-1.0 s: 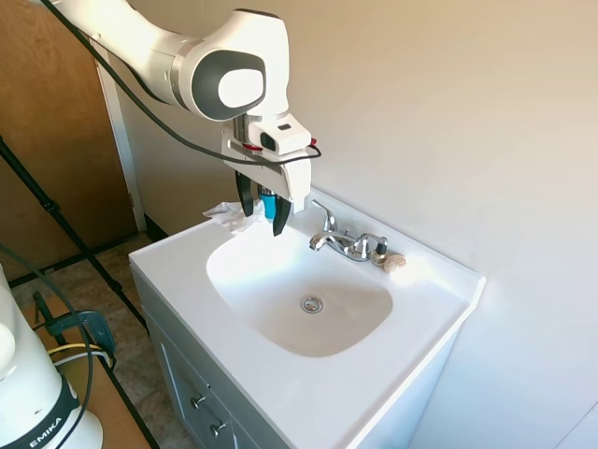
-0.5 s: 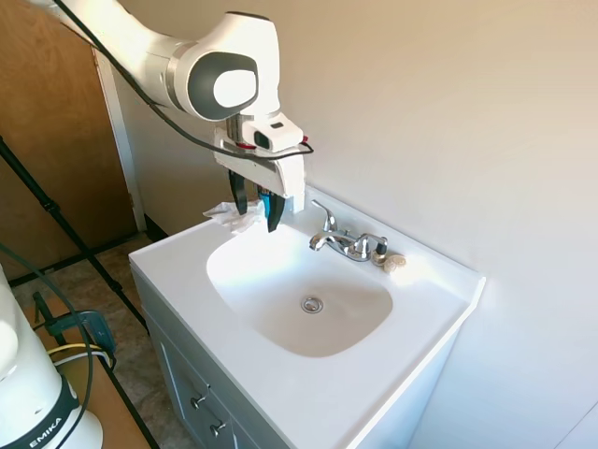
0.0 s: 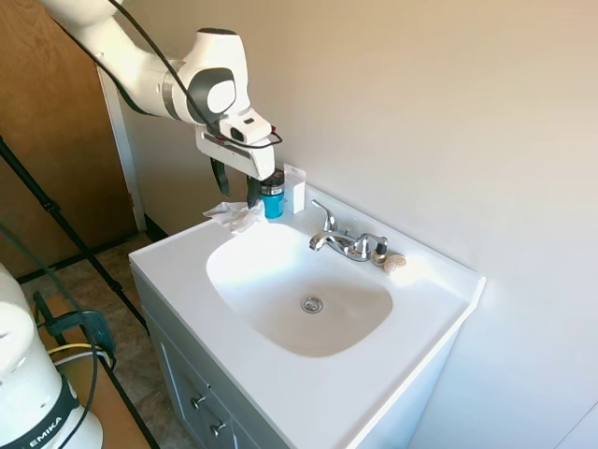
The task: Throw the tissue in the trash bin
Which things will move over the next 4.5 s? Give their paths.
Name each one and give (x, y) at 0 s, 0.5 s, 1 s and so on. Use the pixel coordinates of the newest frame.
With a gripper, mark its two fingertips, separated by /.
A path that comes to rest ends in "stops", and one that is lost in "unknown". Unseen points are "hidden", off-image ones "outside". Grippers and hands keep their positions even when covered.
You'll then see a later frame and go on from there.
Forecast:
crumpled white tissue: (236, 216) (236, 216) (236, 216) (237, 217) (237, 217) (238, 216) (235, 204) (198, 192) hidden hidden
robot gripper with black fingers: (227, 195)/(249, 209) (232, 202)/(254, 215) (238, 206)/(257, 220) (239, 208)/(252, 218) (242, 210)/(248, 213) (245, 209)/(247, 210) (235, 189)/(237, 190) (197, 178)/(199, 179) (190, 187)/(193, 188) (191, 201)/(195, 203)

